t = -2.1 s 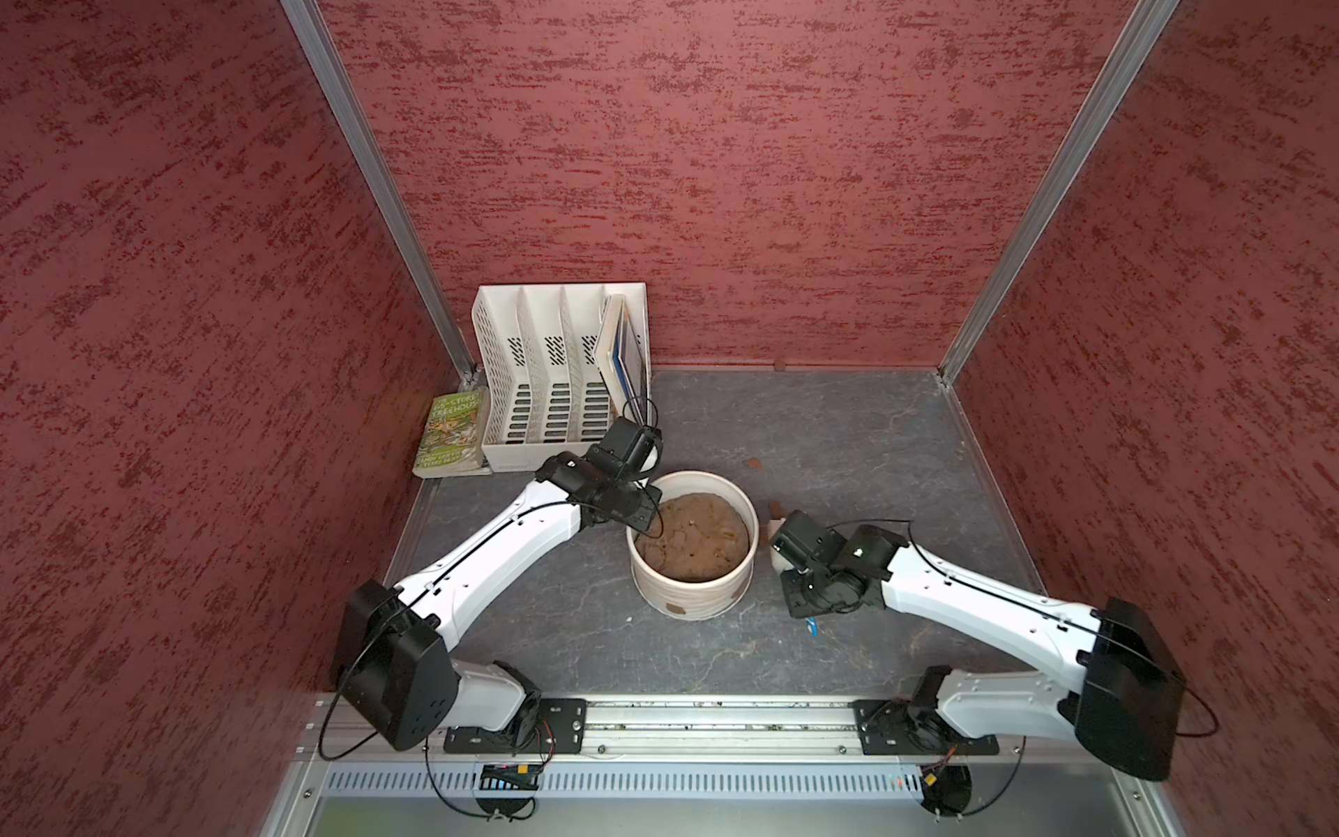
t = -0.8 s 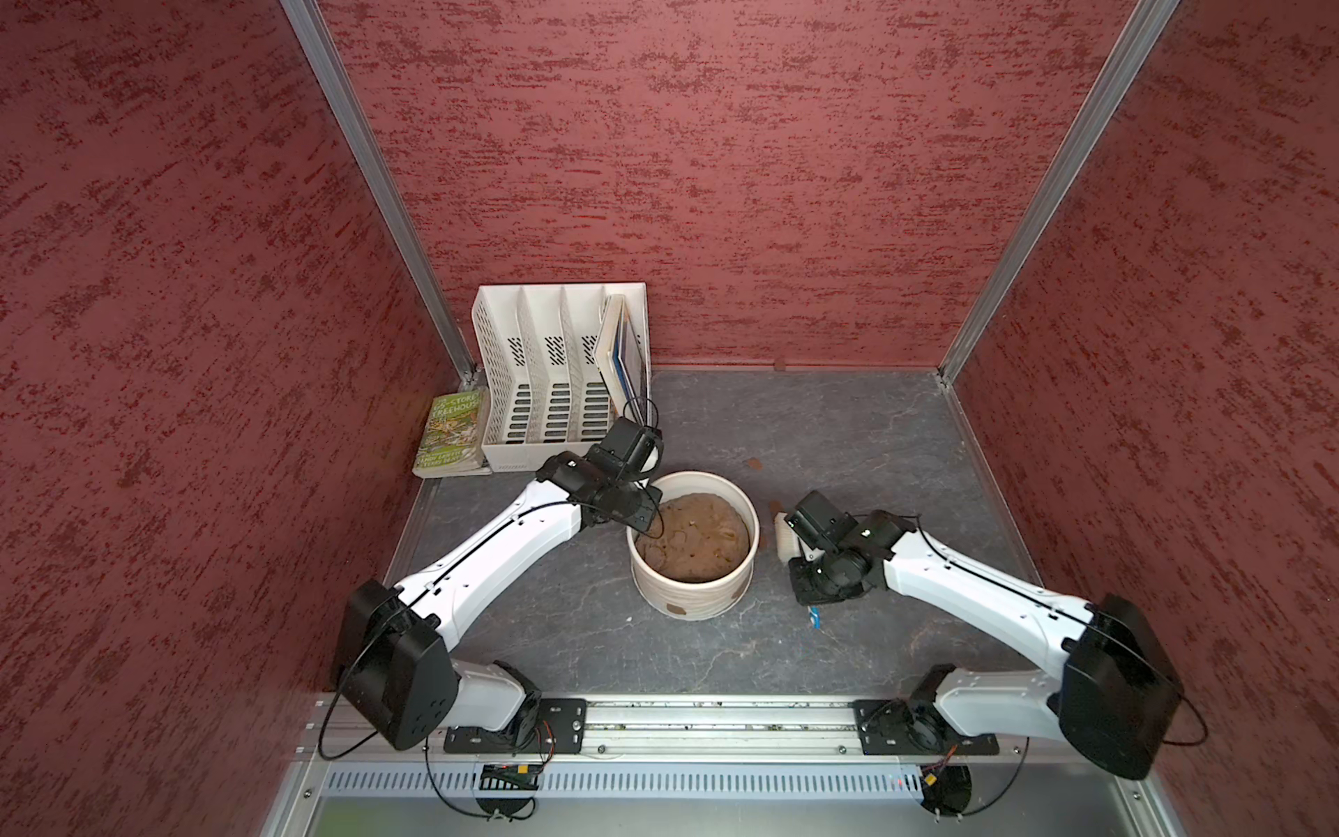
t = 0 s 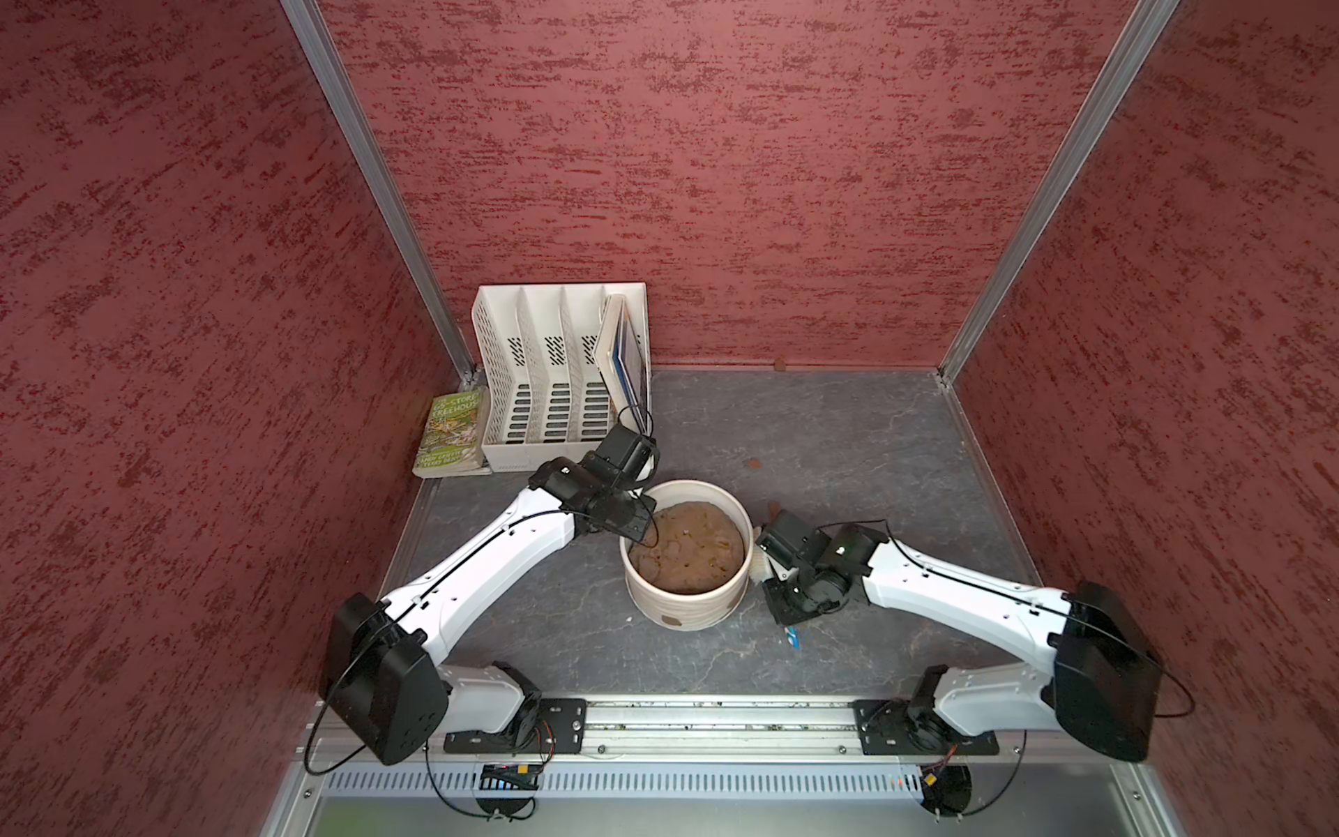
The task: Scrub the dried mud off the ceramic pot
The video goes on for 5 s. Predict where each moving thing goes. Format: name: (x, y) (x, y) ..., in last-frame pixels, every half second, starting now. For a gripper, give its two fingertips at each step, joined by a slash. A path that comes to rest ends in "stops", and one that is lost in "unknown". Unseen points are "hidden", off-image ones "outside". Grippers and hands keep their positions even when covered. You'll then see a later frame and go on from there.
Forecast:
scrub brush with blue handle: (774, 586) (791, 578) (797, 563) (796, 572) (795, 578) (795, 582) (793, 584) (789, 588) (782, 584) (780, 587) (774, 592)
robot's right gripper: (774, 614)/(781, 611) (797, 603)/(804, 601) (798, 591)/(804, 590) (790, 597)/(796, 597) (792, 604)/(799, 604) (791, 608)/(798, 608) (792, 610)/(799, 610) (789, 614)/(796, 613) (784, 611)/(791, 609) (783, 614)/(790, 613) (776, 620)/(783, 617)

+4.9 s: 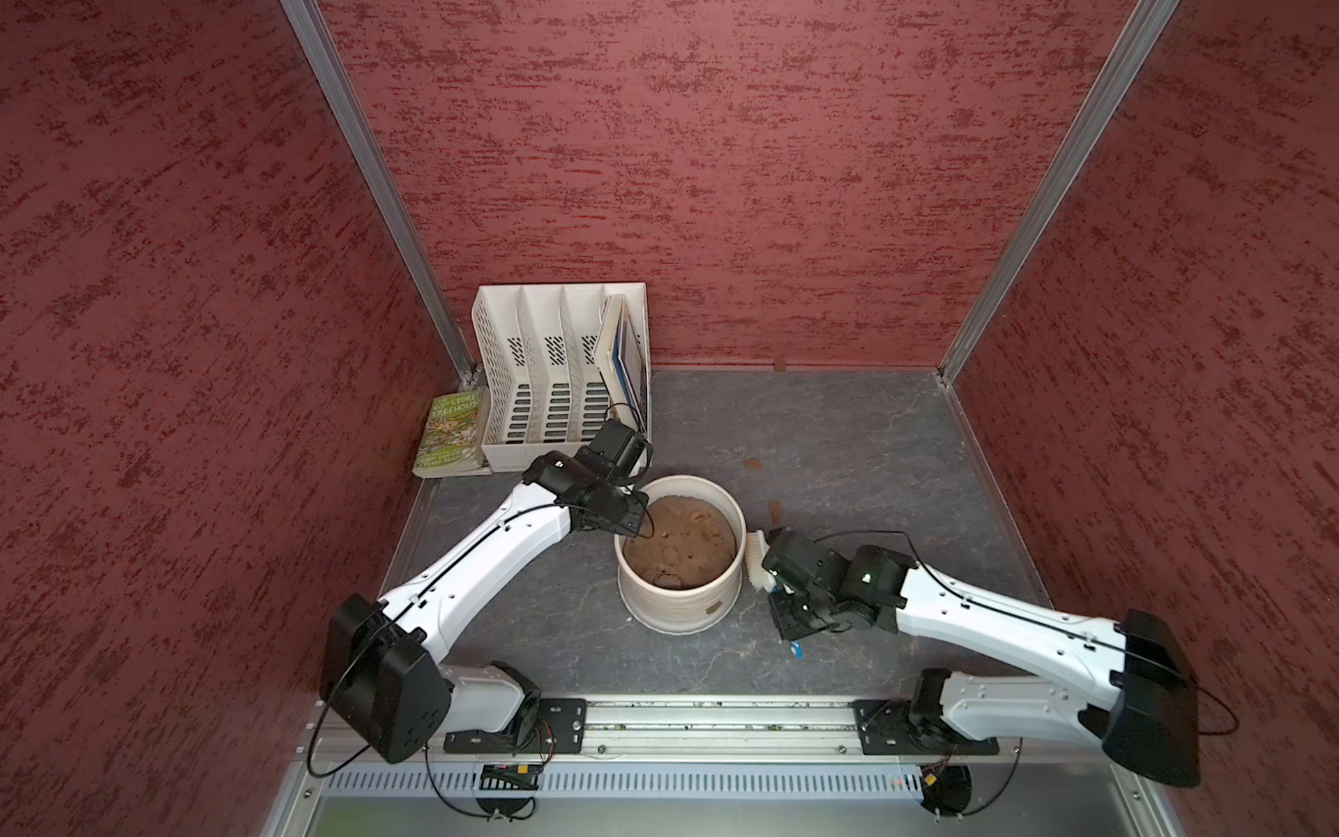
white ceramic pot with soil: (680, 555) (680, 555) (680, 555) (680, 555) (680, 555) (667, 553) (670, 547) (677, 545) (684, 544) (668, 551) (653, 559)
robot's left gripper: (625, 515)/(630, 517) (625, 515)/(630, 517) (625, 515)/(630, 517) (625, 515)/(630, 517) (624, 515)/(629, 516) (597, 526)/(612, 525) (618, 496)/(642, 497) (630, 476)/(656, 480) (640, 484)/(650, 487) (604, 512)/(610, 513) (591, 512)/(613, 511)

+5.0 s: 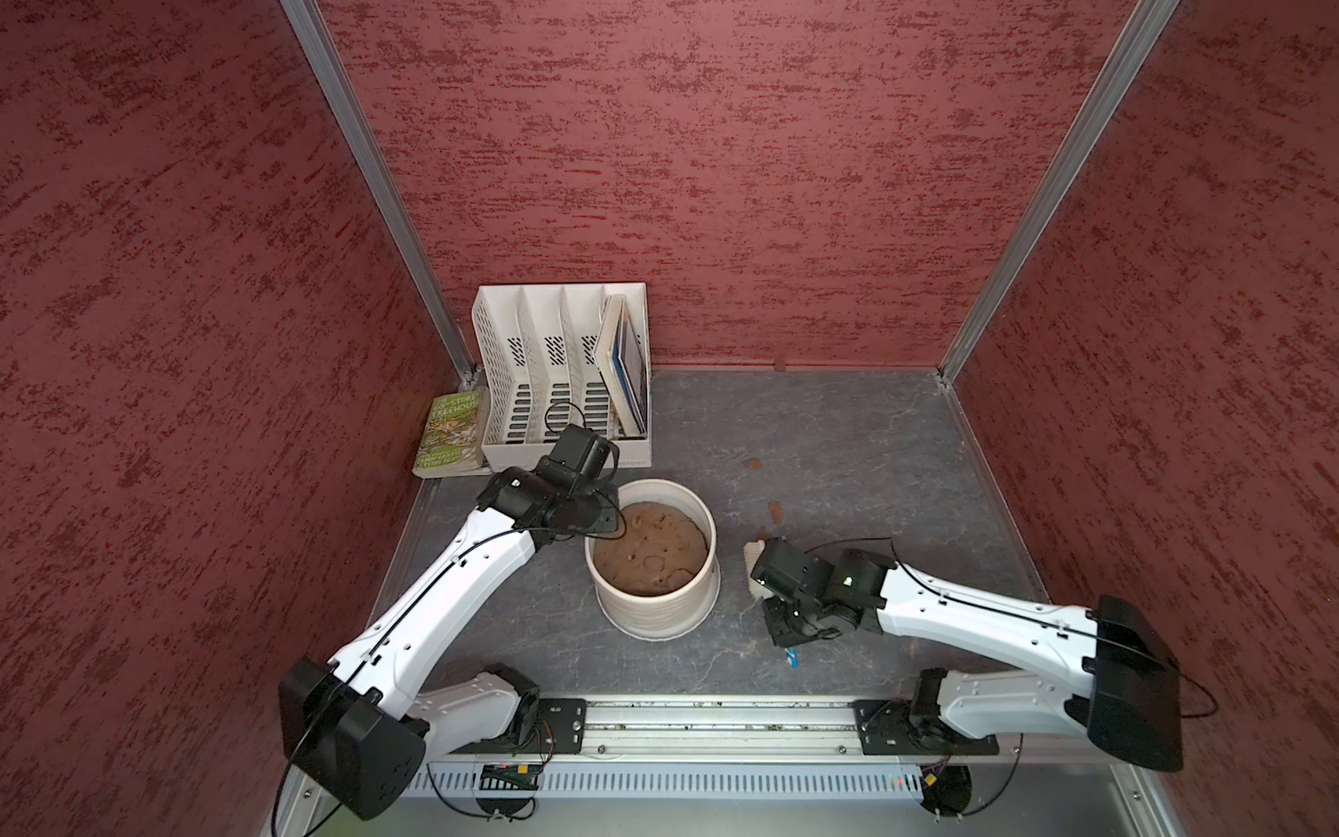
scrub brush with blue handle: (772, 603) (753, 602) (750, 598) (756, 597) (761, 591) (763, 591) (768, 587) (767, 594) (759, 587) (760, 574) (771, 582)
robot's left gripper: (591, 512)/(613, 511) (600, 497)/(625, 495) (603, 504)/(615, 504) (609, 509)/(614, 509) (618, 514)/(623, 516) (622, 517)/(626, 519) (621, 517)/(626, 519) (612, 523)/(617, 524) stops
robot's right gripper: (775, 630)/(782, 628) (757, 629)/(764, 627) (754, 626)/(761, 624) (758, 628)/(765, 626) (770, 616)/(776, 613) (763, 622)/(770, 619) (776, 606)/(783, 605) (766, 622)/(772, 619) (759, 617)/(765, 615) (771, 589)/(777, 588) (783, 618)/(789, 616)

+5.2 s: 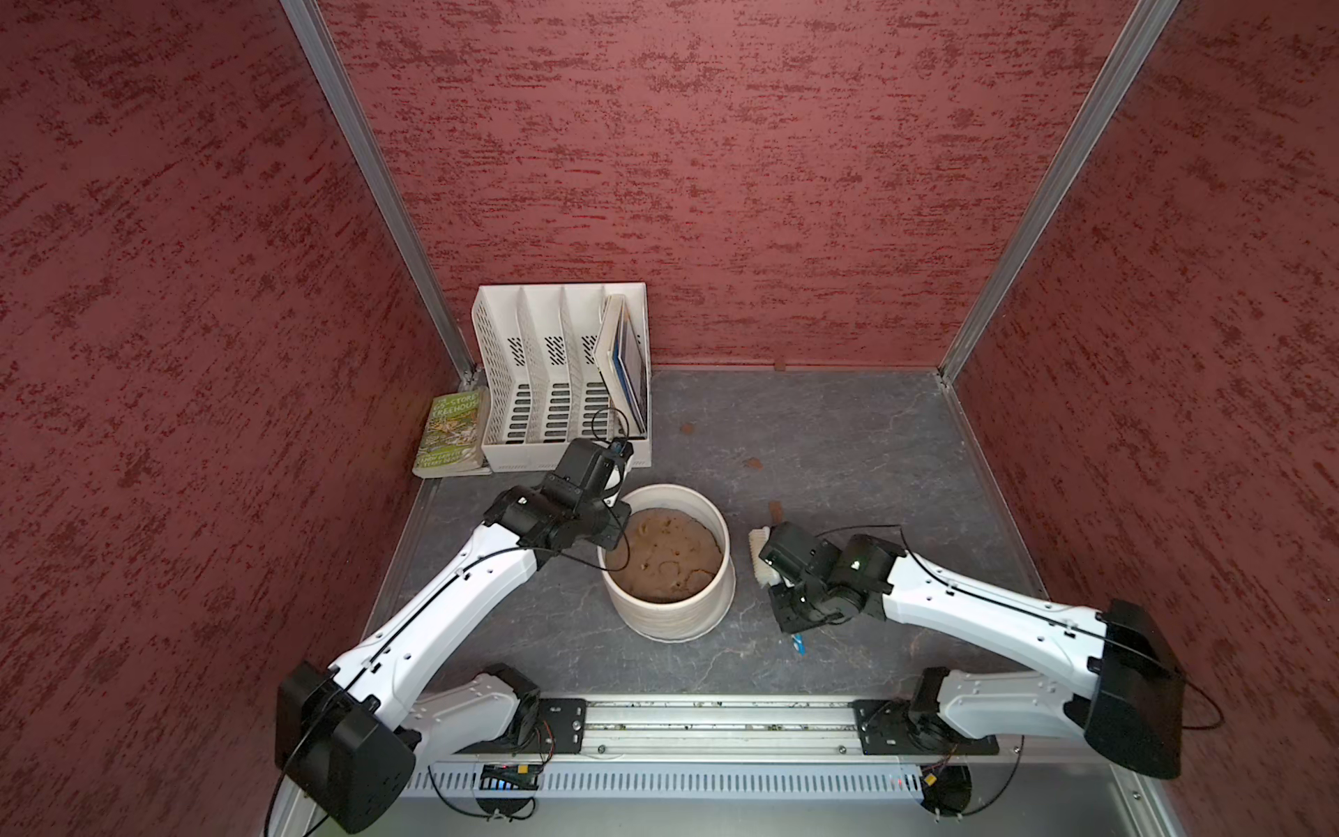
scrub brush with blue handle: (776, 588) (795, 575) (816, 544) (823, 550) stops
robot's left gripper: (610, 511)/(615, 513) (613, 497)/(622, 502) (602, 477)/(623, 485) (594, 481)/(620, 485) (587, 495)/(615, 498) (574, 479)/(604, 478) (557, 458)/(593, 452) (509, 429)/(572, 416) (496, 462)/(558, 451) (458, 487)/(516, 467) (475, 492)/(525, 472)
robot's right gripper: (781, 615)/(788, 613) (793, 600)/(799, 600) (791, 560)/(795, 562) (811, 559)/(816, 561) (833, 576)/(840, 576) (822, 570)/(839, 569) (813, 534)/(848, 537) (819, 497)/(863, 509) (834, 501)/(881, 519) (862, 495)/(917, 515) (908, 494)/(961, 519)

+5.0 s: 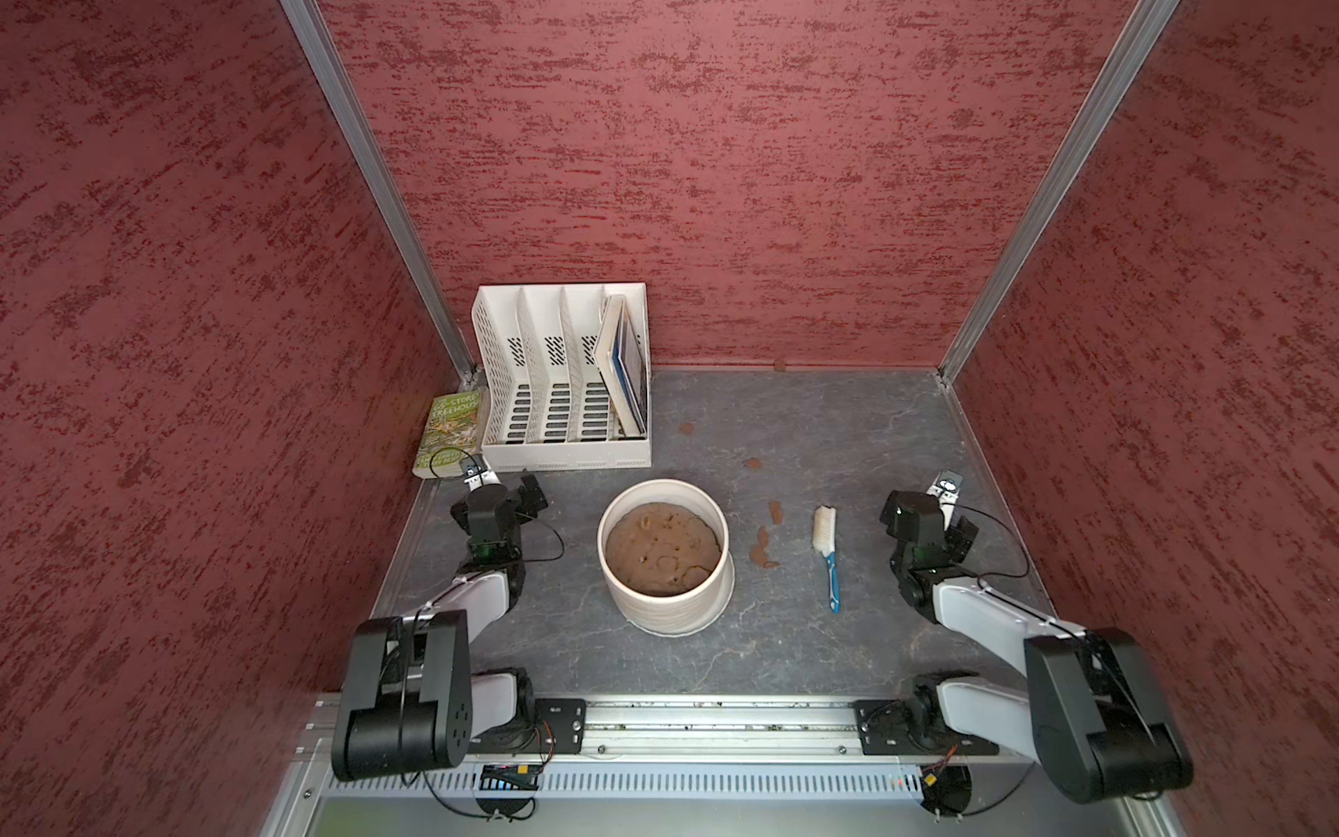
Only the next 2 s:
robot's left gripper: (475, 492)/(525, 472) (511, 475)/(560, 466) stops
robot's right gripper: (908, 494)/(961, 519) (866, 467)/(916, 476) stops

